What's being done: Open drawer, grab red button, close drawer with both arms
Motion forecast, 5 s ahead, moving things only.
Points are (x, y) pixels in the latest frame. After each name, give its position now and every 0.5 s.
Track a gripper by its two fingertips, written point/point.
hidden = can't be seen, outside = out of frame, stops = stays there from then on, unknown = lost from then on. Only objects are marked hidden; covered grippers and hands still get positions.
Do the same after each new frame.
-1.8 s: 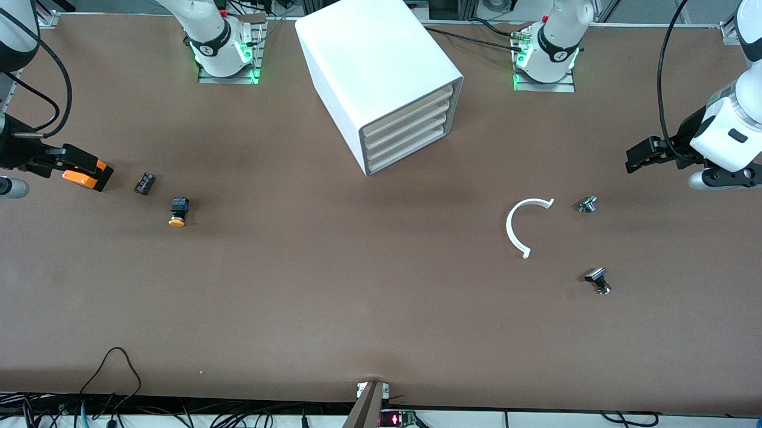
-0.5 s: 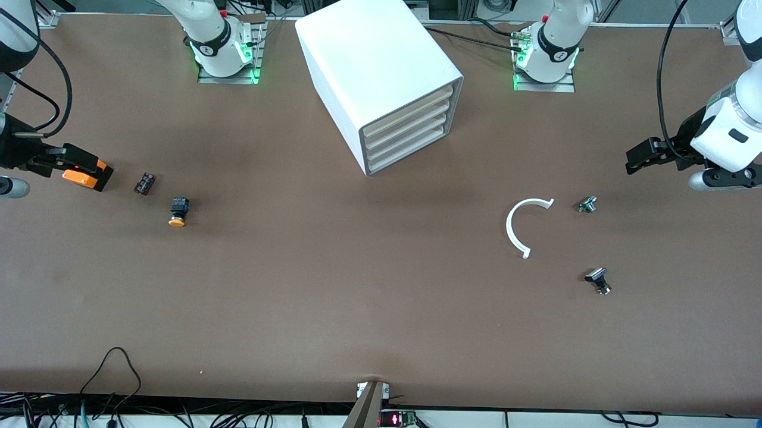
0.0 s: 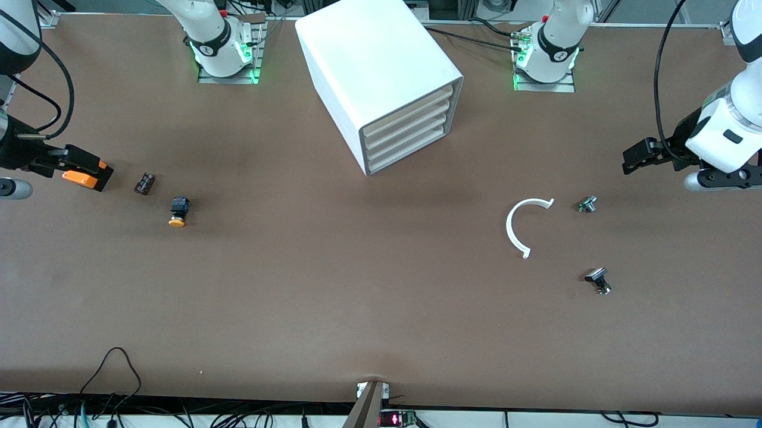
white drawer: (394, 100) (394, 100) (394, 100) (394, 100) (394, 100) (394, 100) (394, 100) (394, 100) (394, 100) (397, 105) (407, 122)
robot's left gripper: (625, 170)/(672, 167) (615, 177)/(660, 174) (596, 157)/(640, 155) (593, 149)/(635, 148) (557, 155)/(592, 156) (505, 146)/(533, 146) (468, 135)/(487, 142) (437, 127)/(453, 136) (419, 110)/(434, 119) (420, 111)/(427, 115) (434, 136)/(437, 138)
robot's right gripper: (54, 173)/(100, 175) (72, 183)/(115, 184) (117, 194)/(158, 192) (142, 202)/(183, 197) (142, 206)/(182, 202) (159, 210)/(199, 202) (165, 218)/(205, 207) (191, 221)/(231, 203) (208, 223)/(241, 194) (243, 217)/(263, 180) (289, 201)/(298, 163)

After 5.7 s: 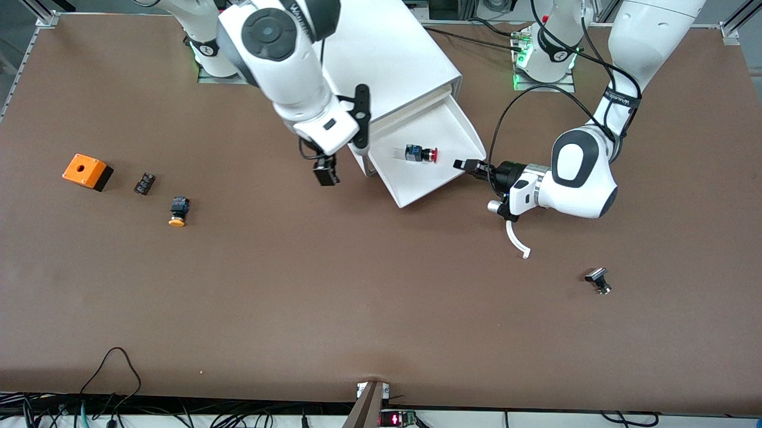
red push button: (421, 153) (425, 158) (427, 162) (427, 162) (427, 162) (427, 162) (427, 162) (427, 166) (423, 176) (427, 171) (377, 207)
robot's left gripper: (454, 165)/(457, 167) (466, 184)/(479, 192) (528, 201)/(558, 220) (606, 158)/(646, 177) (642, 146)/(688, 154) (647, 137)/(693, 144) (642, 135)/(683, 143) (634, 149)/(674, 156) (634, 141)/(676, 148) stops
robot's right gripper: (336, 180)/(338, 143) (402, 159)/(396, 125) (408, 170)/(406, 136) (414, 174)/(415, 141) (414, 174)/(416, 142) (417, 181)/(421, 150) (419, 178)/(423, 151) (420, 180)/(423, 162) (416, 183)/(418, 172) (422, 179)/(424, 168) (391, 197)/(395, 185)

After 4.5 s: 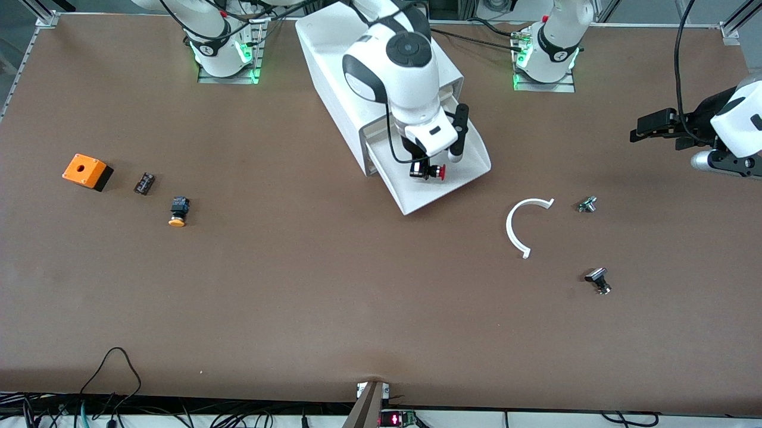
white drawer: (426, 152) (426, 152) (426, 152) (426, 152) (426, 152) (426, 152) (426, 152) (426, 152) (426, 152) (413, 131) (402, 113)
red push button: (429, 170) (379, 205) (308, 240) (257, 242) (229, 239) (232, 229) (236, 219) stops
robot's left gripper: (632, 137)/(674, 145) (634, 138)/(676, 145) (662, 143)/(707, 148) (656, 152)/(704, 157) (649, 156)/(699, 163) (625, 170)/(670, 178) (562, 197)/(599, 196) (495, 216)/(526, 206) (452, 208)/(480, 196) (426, 180)/(455, 170) (409, 149)/(439, 142)
robot's right gripper: (422, 180)/(424, 169) (394, 195)/(398, 183) (288, 249)/(298, 238) (241, 242)/(251, 234) (223, 242)/(232, 235) (228, 223)/(237, 216) (218, 227)/(239, 211) (198, 227)/(230, 211) (197, 207)/(234, 196) (166, 197)/(207, 194) (87, 201)/(132, 205)

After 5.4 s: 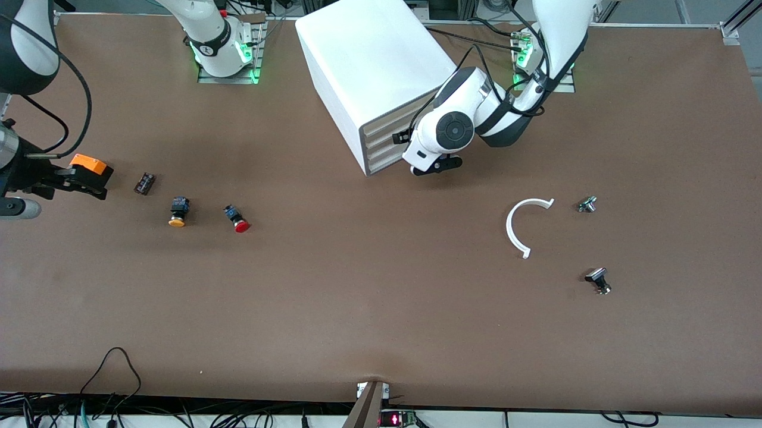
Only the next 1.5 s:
robot's left gripper: (402, 136)/(432, 130) (429, 167)/(459, 158) (519, 196)/(552, 186) (593, 166)/(636, 164)
robot's right gripper: (55, 195)/(102, 195) (49, 182)/(96, 183) stops

